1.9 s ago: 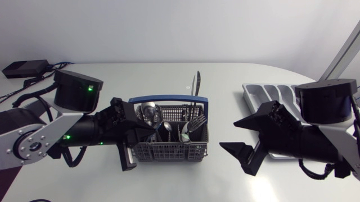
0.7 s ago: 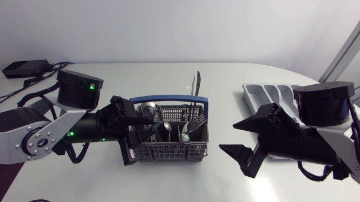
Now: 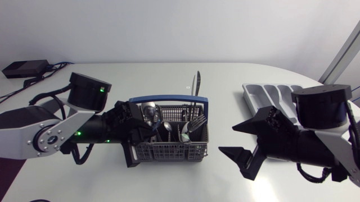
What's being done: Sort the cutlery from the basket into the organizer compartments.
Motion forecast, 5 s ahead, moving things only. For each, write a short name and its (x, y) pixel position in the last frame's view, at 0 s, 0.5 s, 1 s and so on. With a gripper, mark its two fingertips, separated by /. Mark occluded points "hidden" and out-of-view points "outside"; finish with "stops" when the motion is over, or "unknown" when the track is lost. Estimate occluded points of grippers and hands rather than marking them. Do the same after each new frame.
blue chopstick: (152, 132) (148, 105) (154, 87) (171, 81) (189, 74) (198, 65) (200, 71) (200, 72) (202, 75) (230, 91) (262, 110)
robot's left gripper: (156, 137)/(156, 138) (153, 106)/(153, 107) (169, 87)/(169, 87) (190, 86)/(190, 87) (196, 70)/(196, 70) (206, 62)/(206, 62) (207, 66)/(207, 66) (207, 66)/(207, 66) (195, 61)/(207, 61) (152, 40)/(169, 38) (141, 75)/(160, 91)
robot's right gripper: (218, 151)/(233, 129) (218, 151)/(233, 130) (216, 141)/(231, 116) (199, 119)/(211, 102) (198, 114)/(210, 99) (198, 105)/(208, 93) (198, 100)/(202, 96) (196, 101)/(196, 100) (198, 103)/(198, 102) (253, 106)/(253, 105) (271, 130)/(271, 130)

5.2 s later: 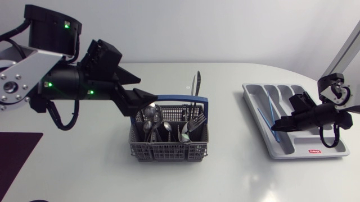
blue chopstick: (272, 116) (269, 126) stops
silver fork: (190, 131) (190, 131) (190, 131) (190, 131) (190, 131) (190, 131) (190, 131) (190, 131) (187, 134) stops
robot's left gripper: (141, 85)/(158, 104) (139, 96)/(153, 121) (147, 104)/(159, 132) (162, 113)/(168, 145) (173, 101)/(169, 134) (175, 112)/(170, 145) (178, 128)/(178, 156) (185, 131)/(187, 152) (182, 142)/(184, 156) (182, 145)/(184, 153) (184, 144)/(184, 149)
robot's right gripper: (272, 130)/(272, 130) (269, 136)/(273, 136) (266, 131)/(279, 130) (263, 136)/(276, 131) (261, 141)/(274, 135) (257, 144)/(270, 137) (257, 145)/(269, 139) stops

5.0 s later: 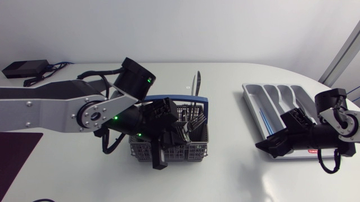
silver fork: (186, 136) (186, 135) (185, 130) (180, 120) (175, 114) (170, 108) (175, 106) (186, 109) (199, 120) (203, 124) (204, 126)
robot's left gripper: (184, 144)/(184, 149) (185, 144)/(186, 146) (183, 142)/(183, 144) (175, 122)/(176, 124) (173, 107)/(174, 109) (173, 109)/(173, 110) (176, 108)/(176, 108) (185, 110)/(185, 110) (200, 125)/(200, 125) (204, 124)/(204, 124) (202, 122)/(202, 122)
robot's right gripper: (254, 147)/(267, 140) (254, 148)/(266, 141) (253, 148)/(265, 141) (249, 137)/(262, 124) (241, 140)/(253, 123) (238, 142)/(249, 124) (238, 142)/(249, 124) (233, 147)/(241, 126) (212, 148)/(217, 122) (195, 140)/(199, 124) (192, 136)/(193, 134)

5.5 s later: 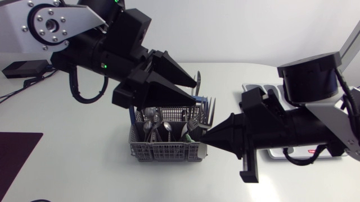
silver fork: (205, 127) (261, 107) (289, 96) (300, 90) (295, 90) (292, 96) (287, 105) stops
robot's left gripper: (197, 90)/(195, 110) (176, 73)/(186, 96) (155, 71)/(171, 93) (153, 73)/(170, 96) (152, 72)/(170, 95) (154, 73)/(172, 97) (154, 74)/(172, 99) (148, 69)/(167, 94) (158, 94)/(173, 123) (177, 111)/(190, 140) (184, 118)/(194, 145)
robot's right gripper: (199, 140)/(199, 140) (254, 119)/(254, 119) (290, 104)/(290, 104) (304, 96)/(304, 96) (299, 93)/(299, 93) (295, 101)/(295, 101) (288, 108)/(292, 108) (293, 88)/(309, 87) (281, 101)/(299, 97) (259, 122)/(274, 113) (255, 129)/(269, 119)

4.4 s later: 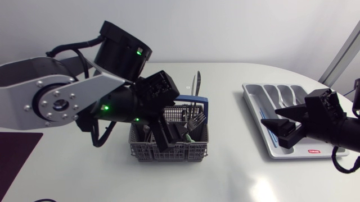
silver fork: (192, 128) (192, 128) (192, 132) (192, 139) (193, 140) (193, 140) (192, 141) (192, 141) (192, 142) (191, 135) (191, 121)
robot's left gripper: (173, 108)/(186, 137) (182, 117)/(192, 145) (192, 131)/(198, 157) (193, 132)/(198, 156) (193, 141)/(194, 151) (193, 144)/(193, 149) (191, 135)/(191, 139) (188, 135)/(188, 146) (200, 141)/(200, 145) (200, 144)/(200, 144) (196, 117)/(196, 117)
robot's right gripper: (260, 122)/(275, 112) (255, 128)/(269, 118) (254, 129)/(269, 118) (250, 129)/(264, 118) (246, 133)/(260, 121) (230, 153)/(241, 136) (218, 150)/(226, 133) (210, 154)/(218, 136) (210, 155)/(218, 137) (210, 156)/(218, 138) (211, 151)/(220, 132)

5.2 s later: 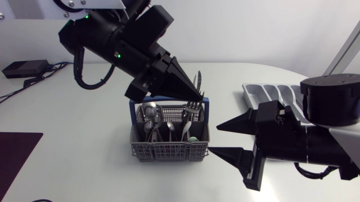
silver fork: (191, 115) (193, 113) (194, 111) (196, 109) (250, 84) (279, 89) (296, 93) (294, 97) (291, 101) (288, 104) (287, 104)
robot's left gripper: (200, 106)/(200, 106) (204, 102)/(204, 102) (204, 100)/(204, 100) (187, 54)/(190, 67) (156, 41)/(169, 55) (140, 58)/(160, 77) (142, 66)/(162, 85) (144, 66)/(164, 86) (140, 65)/(161, 86) (147, 67)/(168, 90) (166, 70)/(184, 91)
robot's right gripper: (207, 151)/(216, 128) (188, 122)/(198, 103) (185, 117)/(187, 113) (191, 118)/(191, 118) (249, 93)/(249, 93) (289, 91)/(289, 91) (300, 98)/(300, 98) (297, 100)/(297, 100) (291, 104)/(294, 104) (290, 95)/(303, 94) (273, 94)/(289, 92)

